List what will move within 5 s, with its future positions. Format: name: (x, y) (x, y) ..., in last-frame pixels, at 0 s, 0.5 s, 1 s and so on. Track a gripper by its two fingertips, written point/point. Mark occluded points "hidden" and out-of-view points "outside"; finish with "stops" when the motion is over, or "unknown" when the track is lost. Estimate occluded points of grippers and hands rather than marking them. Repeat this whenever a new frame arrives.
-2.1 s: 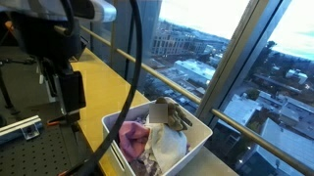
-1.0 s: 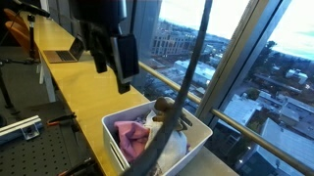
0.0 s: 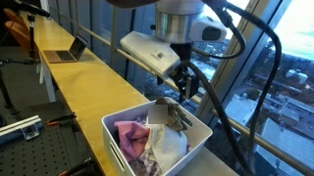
brown plush animal: (170, 114) (169, 115) (168, 116) (164, 117) (150, 115) (127, 103) (106, 88) (91, 73) (98, 66) (105, 89) (106, 116)
gripper: (181, 101)/(161, 85) (178, 109)/(161, 94) (174, 116)/(158, 102) (164, 120)/(155, 112) (153, 121)/(150, 118) (119, 98)/(117, 96) (94, 79)/(92, 78) (92, 73)/(90, 72) (102, 64)/(100, 63) (113, 70)/(104, 66) (138, 73)/(123, 66)

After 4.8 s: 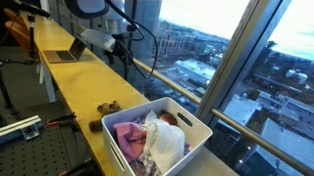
white towel: (164, 141) (164, 141) (164, 141) (164, 141) (164, 141) (164, 141) (164, 144) (164, 148) (165, 153) (159, 142) (157, 112)
pink cloth: (132, 140) (132, 140) (132, 140) (132, 140) (132, 140) (132, 140) (133, 140) (135, 142) (136, 145) (133, 139) (136, 117)
gripper: (126, 71)/(113, 64) (161, 88)/(143, 79) (188, 118)/(167, 106) (194, 139)/(175, 124) (189, 152)/(172, 132) (178, 114)/(162, 100) (164, 126)/(150, 112) (163, 145)/(149, 132) (163, 152)/(151, 142) (153, 136)/(149, 133) (156, 101)/(155, 101)

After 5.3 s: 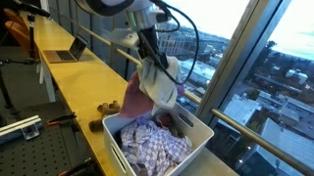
white towel: (158, 84) (131, 40) (112, 49) (110, 65) (111, 93) stops
pink cloth: (141, 96) (117, 56) (96, 62) (91, 75) (81, 103) stops
gripper: (155, 71)/(155, 71) (127, 30)/(127, 30) (109, 41)/(108, 41) (110, 55)/(107, 54) (122, 56)/(112, 53) (155, 73)/(141, 67) (175, 124)/(159, 111) (173, 148)/(159, 133) (160, 158)/(148, 142) (157, 158)/(148, 147) (160, 148)/(158, 145)

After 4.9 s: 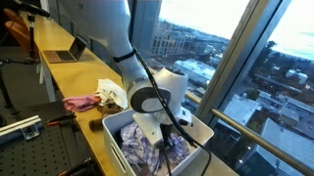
purple checkered garment: (153, 147) (156, 136) (166, 94) (144, 60) (112, 42) (108, 51) (113, 92) stops
pale peach garment: (154, 159) (154, 159) (156, 155) (156, 152) (156, 151) (156, 151) (156, 151) (156, 151) (156, 151) (155, 152) (154, 154)
gripper: (160, 152)/(156, 146) (168, 124)/(167, 123) (172, 67)/(170, 66) (146, 23)/(144, 23) (115, 12)/(114, 12) (111, 20)/(109, 20) (122, 34)/(115, 32) (150, 61)/(137, 56) (172, 115)/(158, 103) (172, 139)/(160, 124) (168, 163)/(159, 145)

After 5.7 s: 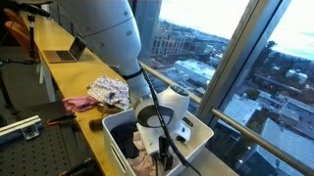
pale peach garment: (152, 156) (158, 141) (162, 121) (152, 74) (113, 52) (87, 77) (82, 85) stops
gripper: (160, 166)/(153, 152) (163, 158)/(160, 153) (178, 114)/(178, 114) (165, 64)/(165, 64) (123, 47)/(123, 47) (106, 50)/(100, 46) (142, 59)/(133, 52) (167, 107)/(156, 94) (166, 136)/(157, 121) (165, 141)/(157, 127) (163, 149)/(158, 138)

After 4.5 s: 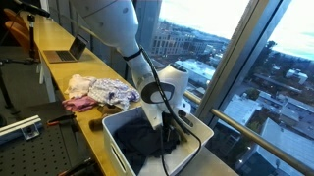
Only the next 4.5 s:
dark navy garment: (144, 141) (144, 144) (149, 143) (167, 130) (163, 85) (132, 63) (105, 59) (100, 74) (102, 90) (102, 90)
gripper: (165, 140)/(157, 126) (163, 149)/(157, 137) (168, 145)/(166, 141) (188, 118)/(186, 114) (188, 59)/(185, 57) (148, 30)/(145, 29) (111, 35)/(109, 35) (117, 45)/(111, 43) (144, 55)/(134, 50) (173, 90)/(160, 80)

